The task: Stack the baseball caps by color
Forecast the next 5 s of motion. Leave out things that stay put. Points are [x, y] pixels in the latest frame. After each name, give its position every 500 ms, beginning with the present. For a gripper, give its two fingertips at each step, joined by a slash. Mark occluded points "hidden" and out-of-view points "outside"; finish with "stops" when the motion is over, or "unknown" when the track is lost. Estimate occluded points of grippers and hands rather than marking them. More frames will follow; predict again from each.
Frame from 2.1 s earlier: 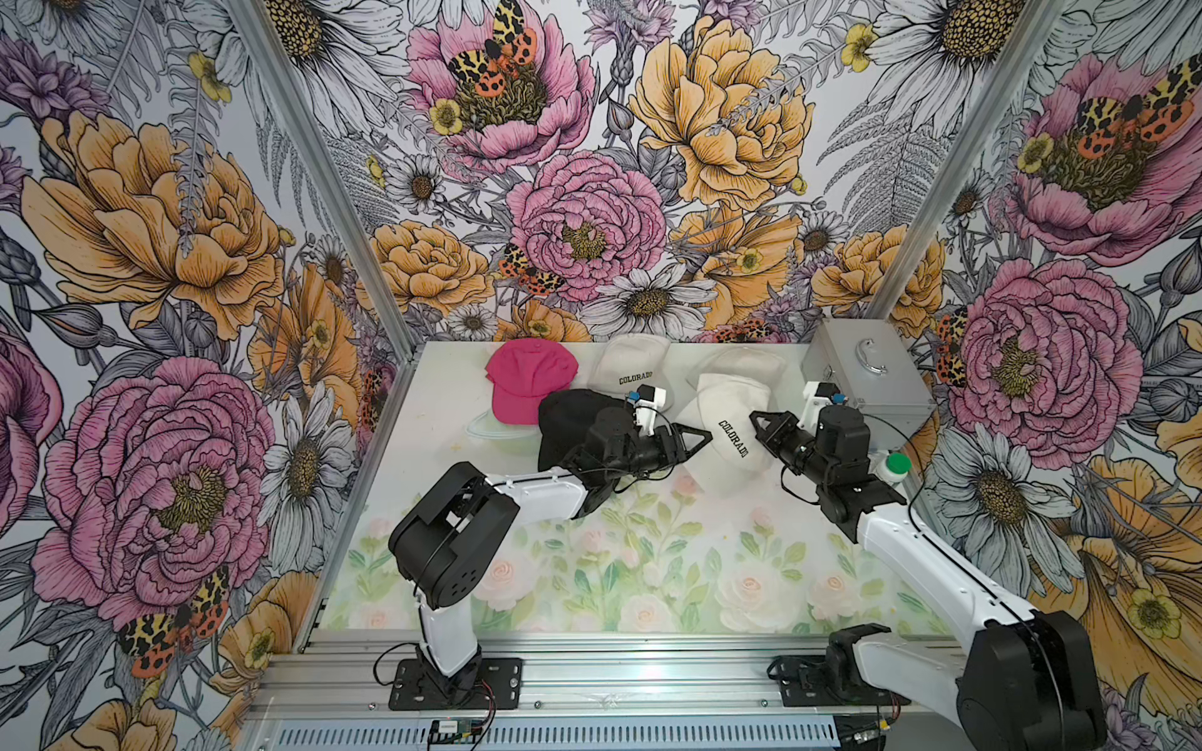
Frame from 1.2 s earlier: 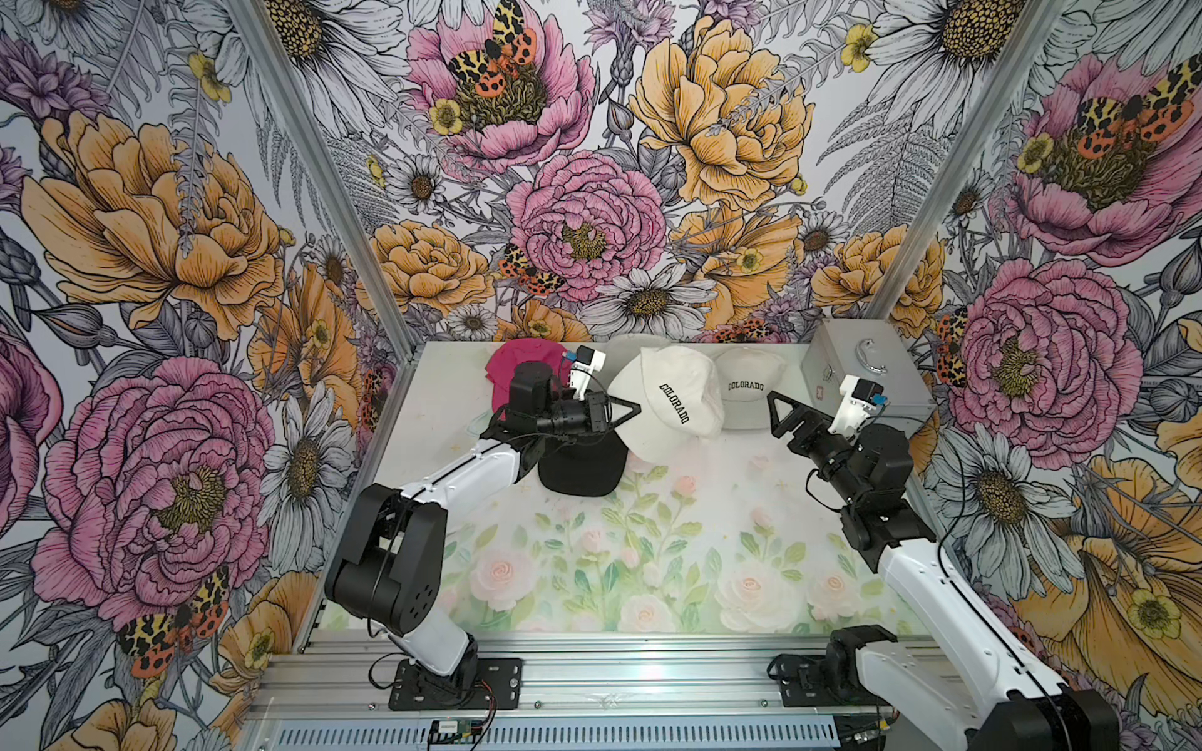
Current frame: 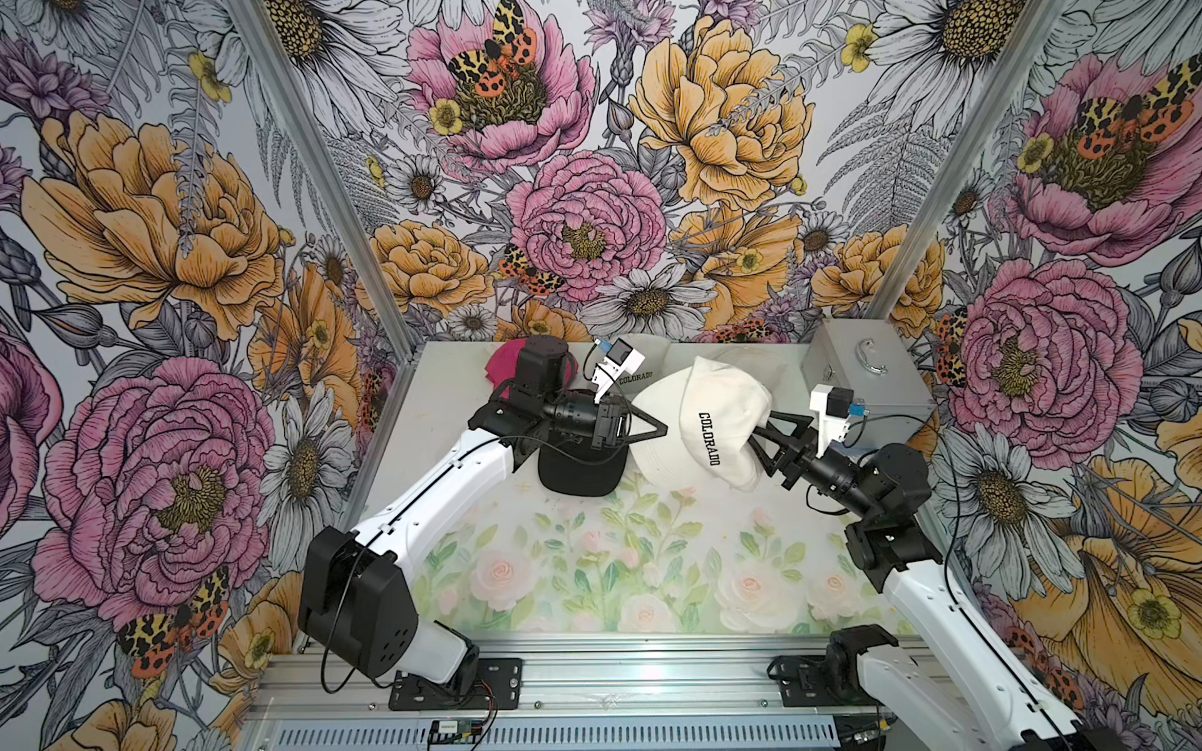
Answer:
cream Colorado cap: [699, 424] [683, 421] [667, 418] [661, 410] [665, 406] [669, 407] [671, 406] [673, 404] [670, 405] [688, 439] [689, 481]
robot's left gripper: [667, 431]/[667, 431] [656, 427]/[656, 427] [616, 409]/[616, 410] [617, 412]/[617, 413] [614, 405]/[615, 406] [632, 411]/[632, 412] [640, 407]/[640, 408] [635, 405]/[635, 406] [631, 408]/[632, 409] [616, 403]/[628, 406] [630, 405]/[649, 443]
robot's right gripper: [743, 425]/[755, 413] [749, 410]/[749, 410] [740, 436]/[740, 434] [723, 441]/[726, 431] [743, 407]/[782, 390] [734, 402]/[755, 403] [724, 399]/[738, 394] [713, 409]/[720, 396] [712, 403]/[713, 400] [705, 407]/[706, 405] [690, 461]/[690, 458]

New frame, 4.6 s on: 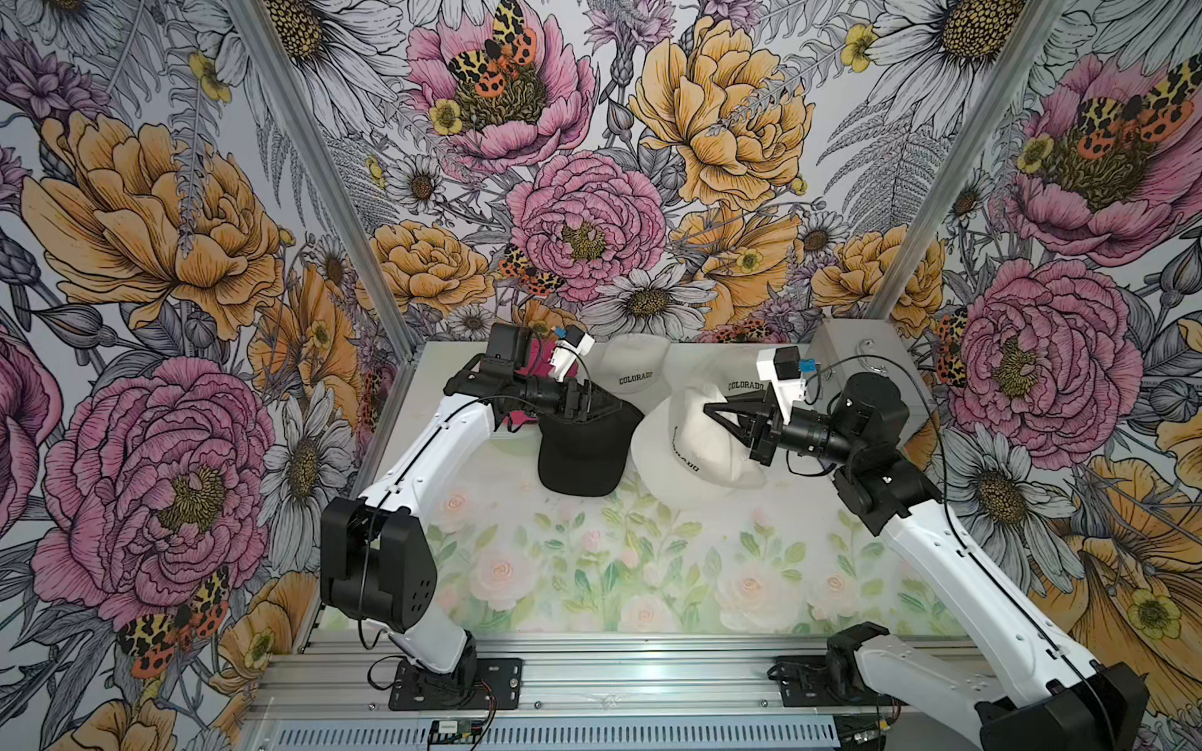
cream Colorado cap: [693, 447] [688, 490] [684, 514] [679, 514] [670, 518] [685, 507] [699, 497] [708, 490] [708, 490] [703, 486] [698, 485]
robot's left gripper: [603, 401]/[622, 405] [642, 421]/[656, 467] [662, 463]/[667, 508] [666, 491]/[666, 503] [654, 488]/[654, 489] [643, 478]/[643, 479] [662, 457]/[662, 458] [686, 449]/[687, 450] [682, 442]/[683, 442] [663, 435]/[688, 438] [668, 430]/[711, 444]
robot's right gripper: [704, 407]/[705, 404] [688, 476]/[687, 472] [685, 507]/[684, 502] [685, 509]/[684, 505] [683, 516]/[678, 498] [696, 531]/[691, 515] [715, 483]/[716, 482] [748, 459]/[749, 458] [750, 459]/[751, 459] [732, 454]/[755, 441] [731, 419]/[769, 421]

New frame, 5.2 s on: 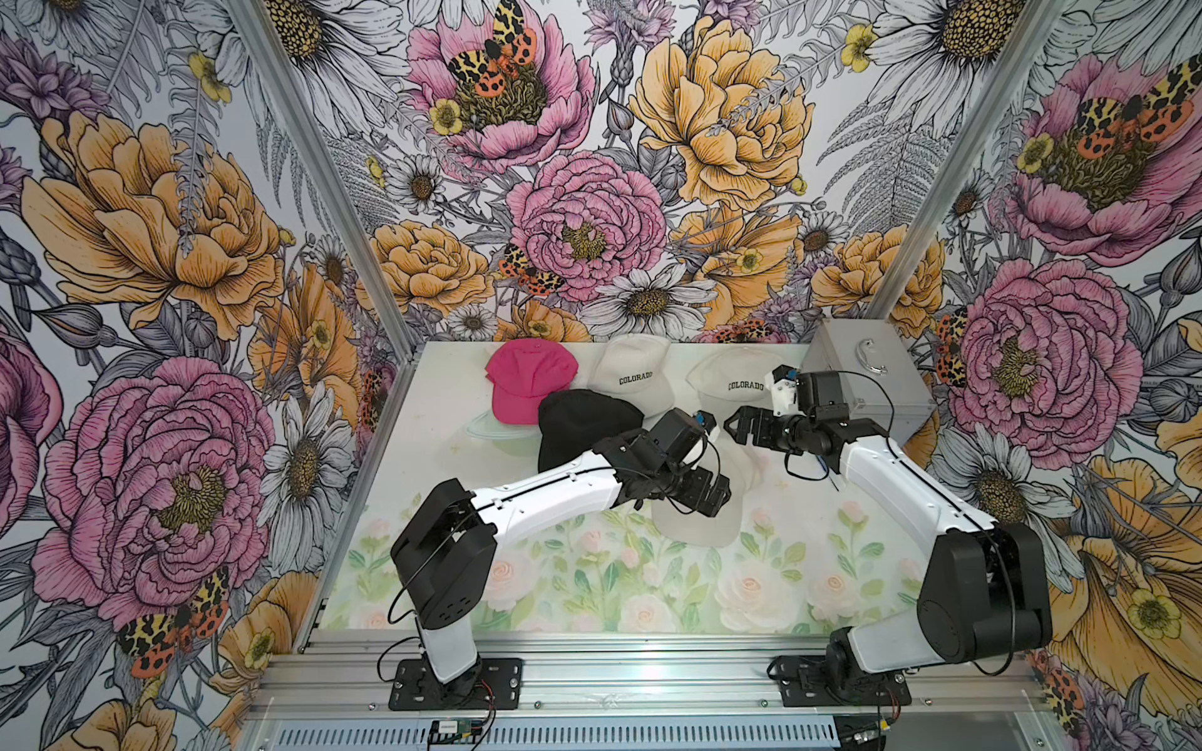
cream Colorado cap: [742, 387] [742, 387] [742, 387] [742, 387] [742, 387] [742, 387] [742, 385] [740, 379] [755, 364] [777, 345] [787, 338]
robot's left gripper: [684, 474]/[727, 495] [661, 513]/[705, 532] [667, 522]/[709, 544] [653, 504]/[697, 521] [638, 482]/[684, 487] [628, 484]/[673, 483] [636, 471]/[678, 469] [652, 476]/[691, 477] [658, 493]/[696, 493] [660, 508]/[698, 502] [650, 510]/[690, 502]
robot's right gripper: [725, 425]/[763, 432] [710, 435]/[747, 444] [691, 431]/[723, 439] [754, 425]/[792, 446] [759, 421]/[785, 453] [746, 414]/[757, 443] [739, 406]/[744, 425] [747, 406]/[748, 409] [759, 391]/[760, 392] [789, 371]/[790, 372] [797, 389]/[798, 389]

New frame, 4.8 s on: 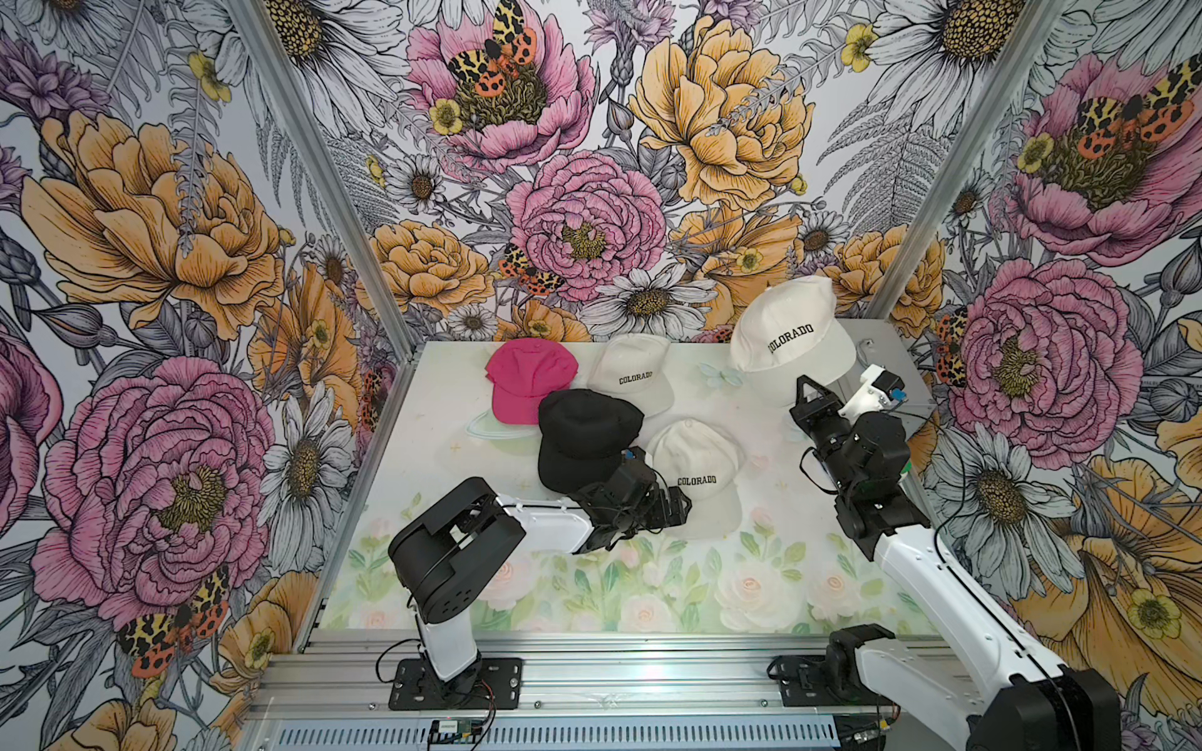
cream Colorado cap: [791, 334] [780, 345] [768, 353] [735, 324] [746, 315] [744, 316] [693, 324] [684, 357] [697, 388] [706, 412] [707, 414]
robot's left gripper: [650, 511]/[690, 504] [656, 503]/[696, 495] [668, 469]/[706, 463] [730, 377]/[757, 378] [742, 376]/[750, 378] [741, 377]/[742, 378] [696, 374]/[697, 374] [655, 409]/[656, 411] [634, 430]/[635, 432] stops
robot's right gripper: [801, 378]/[801, 379] [793, 398]/[793, 399] [785, 398]/[786, 398] [755, 380]/[755, 381] [765, 371]/[765, 371] [769, 371]/[769, 372] [766, 383]/[783, 397] [739, 408]/[787, 390] [732, 453]/[772, 400] [729, 482]/[748, 427] [735, 462]/[753, 408]

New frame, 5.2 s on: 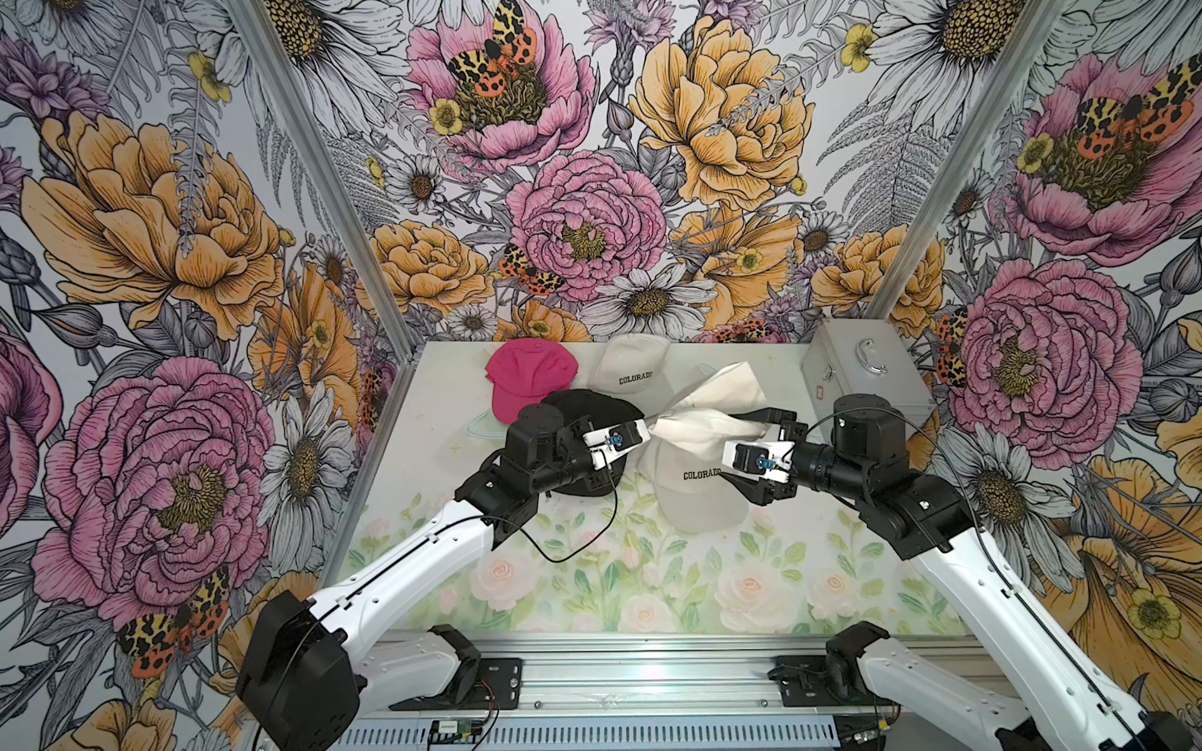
cream Colorado cap: [708, 413] [702, 409] [695, 405] [683, 415] [680, 467] [677, 486] [675, 494] [677, 508] [672, 509] [656, 496] [645, 492]
robot's left gripper: [639, 435]/[640, 437] [635, 432]/[636, 434] [630, 427]/[631, 429] [605, 419]/[607, 421] [567, 391]/[611, 431] [587, 407]/[629, 450] [642, 411]/[659, 470] [668, 449]/[670, 485] [669, 472]/[668, 474] [647, 452]/[647, 454] [636, 445]/[636, 447]
robot's right gripper: [720, 471]/[730, 417] [713, 470]/[716, 434] [704, 449]/[704, 448] [682, 441]/[682, 440] [690, 437]/[690, 436] [694, 439]/[694, 438] [683, 475]/[683, 474] [682, 484]/[682, 483] [688, 497]/[685, 470] [699, 531]/[693, 498] [703, 519]/[700, 498]

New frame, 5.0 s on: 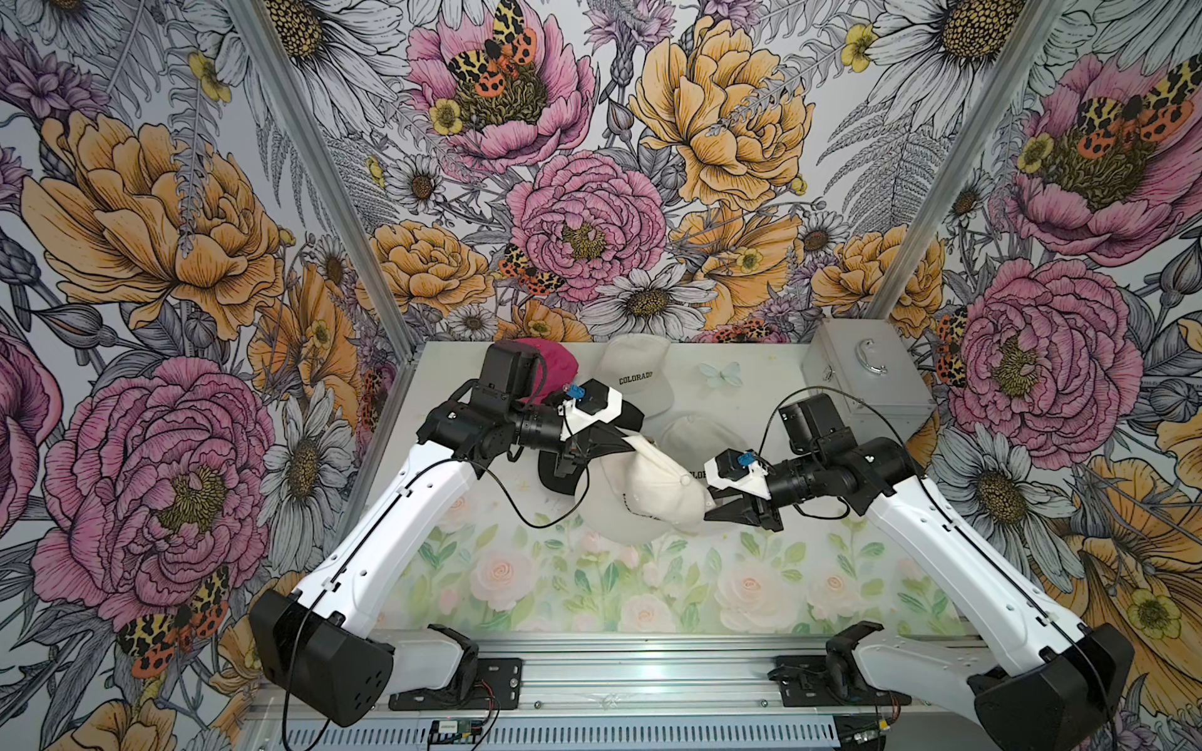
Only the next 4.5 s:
cream Colorado cap: [644, 492] [674, 484] [704, 478] [723, 477] [730, 476] [724, 478] [710, 484] [699, 487] stops
robot's left gripper: [636, 445]/[636, 447] [650, 458]/[650, 460] [673, 437]/[673, 439] [689, 446]/[690, 446] [695, 445]/[697, 445] [688, 441]/[689, 441] [670, 442]/[672, 442] [659, 447]/[660, 447] [632, 433]/[666, 435] [626, 440]/[672, 441]
robot's right gripper: [703, 517]/[700, 500] [737, 467]/[737, 466] [754, 449]/[754, 449] [771, 443]/[772, 443] [779, 444]/[779, 444] [769, 445]/[770, 445] [751, 445]/[752, 445] [738, 451]/[739, 451] [738, 426]/[778, 435] [711, 444]/[753, 447]

